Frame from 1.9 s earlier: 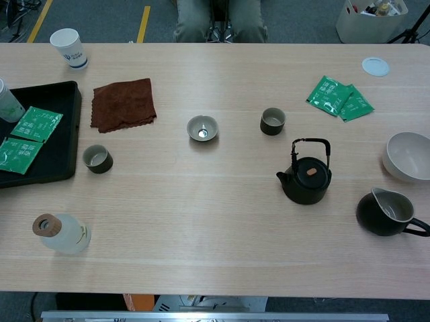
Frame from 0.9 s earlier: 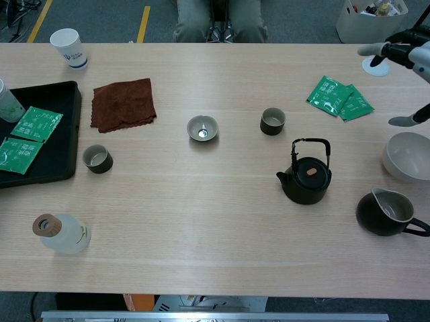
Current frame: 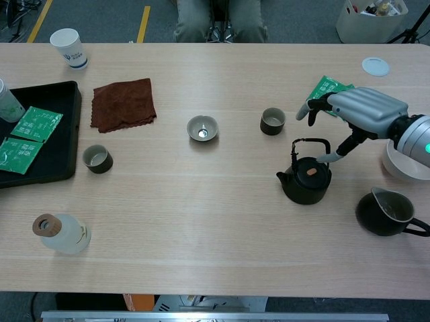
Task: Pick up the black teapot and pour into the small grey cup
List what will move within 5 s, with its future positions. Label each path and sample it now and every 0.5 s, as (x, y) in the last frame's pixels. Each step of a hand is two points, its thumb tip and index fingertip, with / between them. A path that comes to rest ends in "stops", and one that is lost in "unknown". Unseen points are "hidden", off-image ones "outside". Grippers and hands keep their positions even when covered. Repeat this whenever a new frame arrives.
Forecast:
black teapot: (306, 177) (306, 177) (308, 179) (310, 181) (311, 182) (311, 182) (311, 182) (311, 182) (311, 183) (307, 177) (310, 166)
five-fingered robot hand: (318, 160)/(298, 119) (308, 168)/(292, 134) (308, 173)/(293, 141) (315, 176)/(301, 146) (319, 182)/(307, 154) (318, 188)/(310, 164) (319, 188)/(314, 168) (320, 188)/(319, 172) (315, 189)/(317, 177) (309, 185)/(316, 171) (305, 169)/(322, 154)

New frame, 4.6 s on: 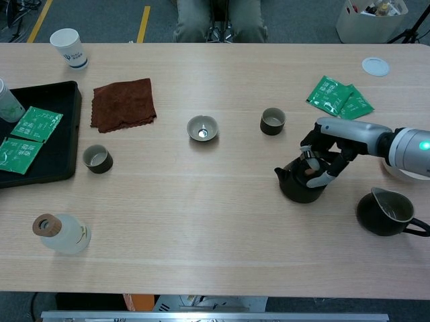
black teapot: (306, 176) (311, 164) (317, 149) (320, 133) (320, 127) (327, 114) (332, 101) (329, 94) (318, 94) (305, 94) (302, 93)
five-fingered robot hand: (308, 184)/(316, 169) (304, 165)/(324, 150) (303, 144)/(332, 129) (306, 119)/(337, 109) (311, 91)/(331, 98) (322, 72)/(333, 86) (321, 59)/(333, 74) (315, 55)/(327, 69) (300, 60)/(315, 72) (284, 65)/(300, 75) (277, 67)/(294, 76)

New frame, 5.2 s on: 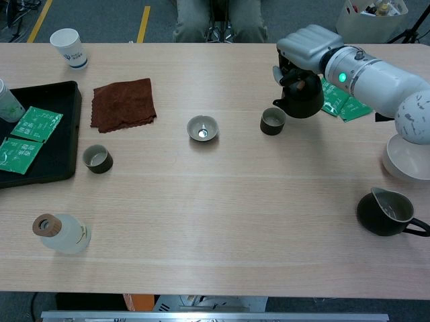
black teapot: (301, 93) (306, 92) (308, 88) (309, 87) (310, 87) (303, 94) (297, 89) (289, 123) (279, 145) (272, 153) (269, 154)
five-fingered robot hand: (275, 68)/(293, 76) (278, 70)/(296, 78) (278, 69)/(295, 77) (277, 71)/(294, 77) (277, 71)/(294, 78) (275, 72)/(292, 80) (278, 56)/(296, 66) (270, 91)/(289, 100) (261, 120)/(280, 125) (256, 135)/(270, 137) (255, 137)/(258, 132)

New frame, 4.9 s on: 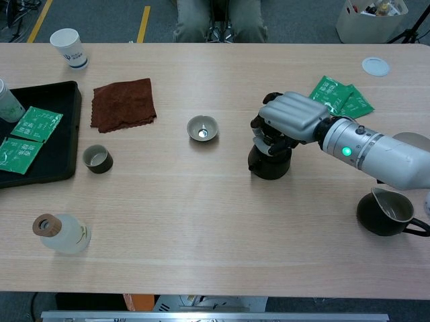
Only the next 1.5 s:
five-fingered robot hand: (255, 140)/(262, 139) (256, 122)/(244, 103) (361, 64)/(342, 34) outside

